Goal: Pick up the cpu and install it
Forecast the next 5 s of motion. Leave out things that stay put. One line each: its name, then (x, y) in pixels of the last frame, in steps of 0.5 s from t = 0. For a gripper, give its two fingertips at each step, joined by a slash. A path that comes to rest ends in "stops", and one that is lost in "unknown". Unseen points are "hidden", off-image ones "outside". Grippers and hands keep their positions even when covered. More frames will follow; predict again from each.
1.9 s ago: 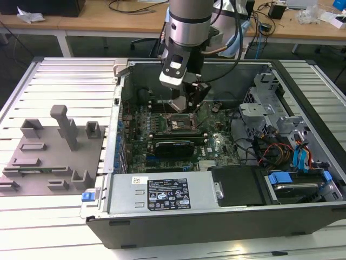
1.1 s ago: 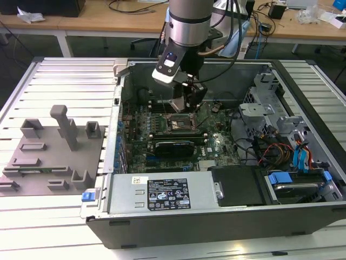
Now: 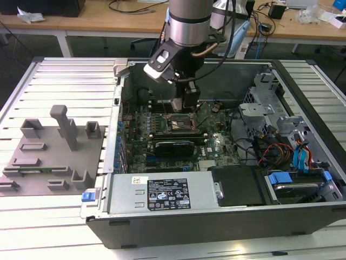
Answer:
square silver CPU: (180, 105) (180, 105) (180, 105) (180, 107) (181, 109) (181, 112) (181, 114) (181, 116) (181, 118) stops
gripper: (185, 119)/(180, 107) (184, 120)/(182, 107) (184, 120)/(182, 107) (185, 122)/(182, 109) (185, 124)/(182, 111) (185, 127)/(182, 114) (186, 128)/(182, 116) (185, 131)/(182, 118) stops

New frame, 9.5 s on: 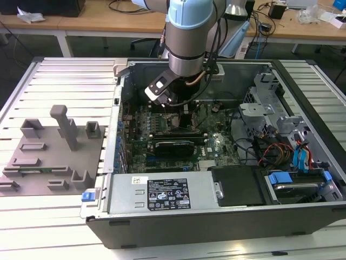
gripper: (183, 134)/(181, 120) (182, 131)/(181, 123) (182, 128)/(182, 127) (182, 127)/(182, 127) (181, 128)/(181, 128) (181, 128)/(181, 128) (181, 128)/(181, 128) (182, 124)/(182, 124) (183, 118)/(183, 118) (183, 115)/(183, 115) (183, 115)/(183, 115)

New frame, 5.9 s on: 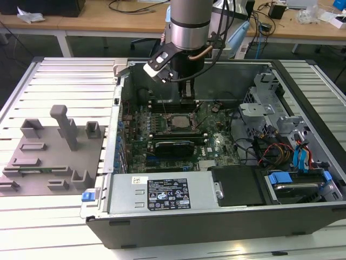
gripper: (183, 115)/(183, 115) (184, 113)/(184, 113) (184, 109)/(184, 108) (186, 108)/(186, 108) (195, 108)/(194, 108) (206, 108)/(206, 107) (215, 108)/(215, 108) (217, 111)/(216, 111) (217, 114)/(217, 114) stops

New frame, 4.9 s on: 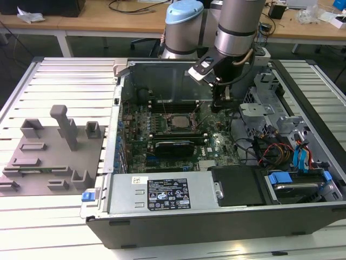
metal CPU socket retention plate: (200, 114) (199, 114) (199, 114) (198, 114) (197, 113) (196, 113) (196, 113) (195, 113) (194, 113) (190, 116) (187, 118)
gripper: (215, 116)/(215, 116) (212, 116)/(212, 115) (209, 115)/(209, 115) (208, 115)/(208, 115) (206, 115)/(206, 115) (205, 115)/(205, 115) (204, 116)/(204, 115) (204, 116)/(204, 116) (203, 116)/(203, 116) (202, 117)/(202, 117) (200, 118)/(200, 118)

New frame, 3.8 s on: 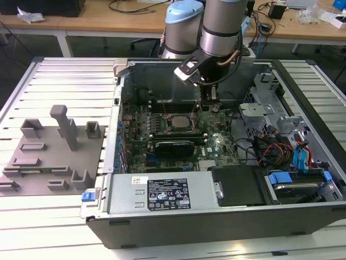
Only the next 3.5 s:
metal CPU socket retention plate: (195, 113) (192, 115) (188, 117) (185, 119) (182, 121) stops
gripper: (203, 116)/(203, 116) (202, 117)/(202, 117) (201, 117)/(201, 117) (199, 118)/(199, 118) (196, 119)/(196, 119) (194, 119)/(194, 119) (191, 120)/(191, 120) (187, 121)/(187, 120)

